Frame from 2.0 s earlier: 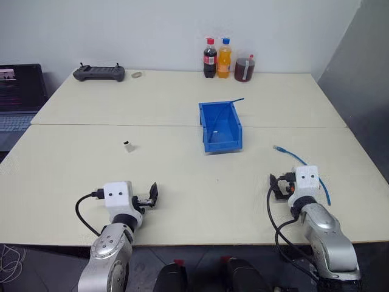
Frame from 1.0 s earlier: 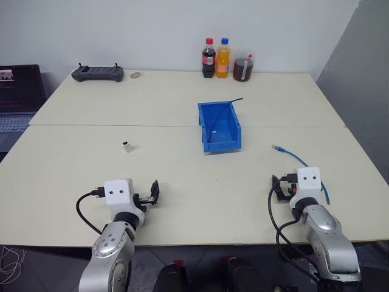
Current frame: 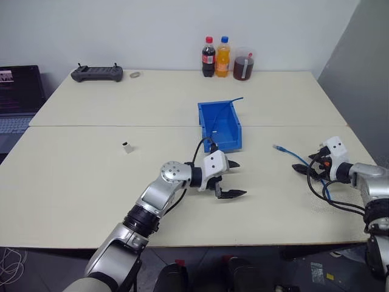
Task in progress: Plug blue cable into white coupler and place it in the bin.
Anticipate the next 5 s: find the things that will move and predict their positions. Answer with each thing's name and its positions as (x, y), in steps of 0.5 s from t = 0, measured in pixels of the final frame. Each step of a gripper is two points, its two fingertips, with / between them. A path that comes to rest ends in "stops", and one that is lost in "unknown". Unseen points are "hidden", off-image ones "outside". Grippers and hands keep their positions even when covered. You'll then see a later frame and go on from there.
blue network cable: (308, 167) (286, 170) (258, 174) (225, 180) (217, 192) (215, 194) (215, 194) (216, 196) (248, 144) (269, 143) (269, 148)
left gripper: (240, 165)/(247, 192) (224, 173)/(235, 198) (202, 182)/(218, 204) (173, 195)/(195, 212) (158, 203)/(185, 214) (161, 182)/(174, 203) (173, 181)/(176, 200) (176, 193)/(176, 198) (207, 164)/(208, 168) (221, 170)/(222, 172) (222, 173)/(222, 176)
right gripper: (292, 165)/(308, 156) (271, 167)/(281, 160) (245, 170)/(250, 165) (212, 177)/(213, 172) (204, 193)/(206, 178) (227, 197)/(233, 177) (235, 194)/(245, 175) (238, 192)/(249, 173) (229, 177)/(241, 164) (222, 174)/(227, 166) (221, 169)/(223, 165)

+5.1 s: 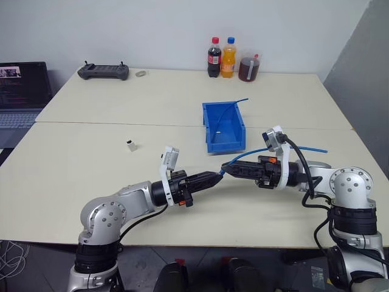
blue network cable: (269, 148) (274, 148) (273, 148) (272, 147) (272, 145) (275, 137) (273, 133) (277, 133) (280, 131) (280, 131) (271, 135)
small white coupler: (129, 147) (129, 147) (129, 147) (129, 147) (130, 146) (134, 145) (134, 145) hidden hidden hidden (181, 171)
left gripper: (222, 174)/(222, 177) (224, 172)/(225, 175) (225, 172)/(226, 175) (224, 172)/(227, 175) (212, 172)/(219, 177) (162, 172)/(182, 176) (124, 153)/(154, 151) (120, 152)/(148, 146) (123, 149)/(142, 144) (131, 147)/(137, 145) (179, 171)/(185, 176)
right gripper: (221, 169)/(222, 165) (223, 168)/(224, 165) (222, 171)/(223, 167) (223, 170)/(224, 166) (224, 167)/(225, 164) (227, 158)/(228, 155) (226, 155)/(227, 152) (229, 155)/(230, 151) (231, 153)/(232, 150) (231, 153)/(232, 150) (224, 162)/(225, 159)

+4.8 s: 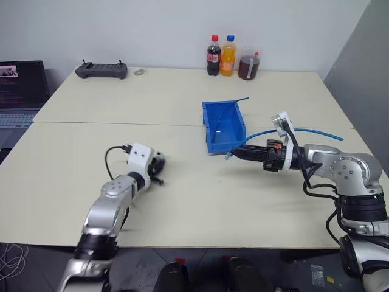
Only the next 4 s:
blue network cable: (281, 130) (257, 143) (254, 150) (250, 152) (248, 155) (246, 156) (243, 154) (261, 103) (249, 102)
small white coupler: (159, 156) (213, 193) (213, 194) (212, 195) (213, 195) (212, 195) (211, 193) (216, 141) (218, 130)
left gripper: (156, 158)/(164, 159) (213, 191)/(216, 201) (212, 191)/(215, 201) (212, 191)/(215, 201) (212, 191)/(215, 201) (211, 191)/(215, 201) (210, 186)/(213, 198) (198, 158)/(215, 180) (184, 159)/(206, 174)
right gripper: (230, 153)/(232, 150) (215, 176)/(215, 172) (214, 184)/(215, 180) (212, 187)/(214, 183) (212, 189)/(213, 186) (211, 190)/(212, 186) (209, 188)/(210, 184) (219, 130)/(221, 128) (222, 114)/(224, 111)

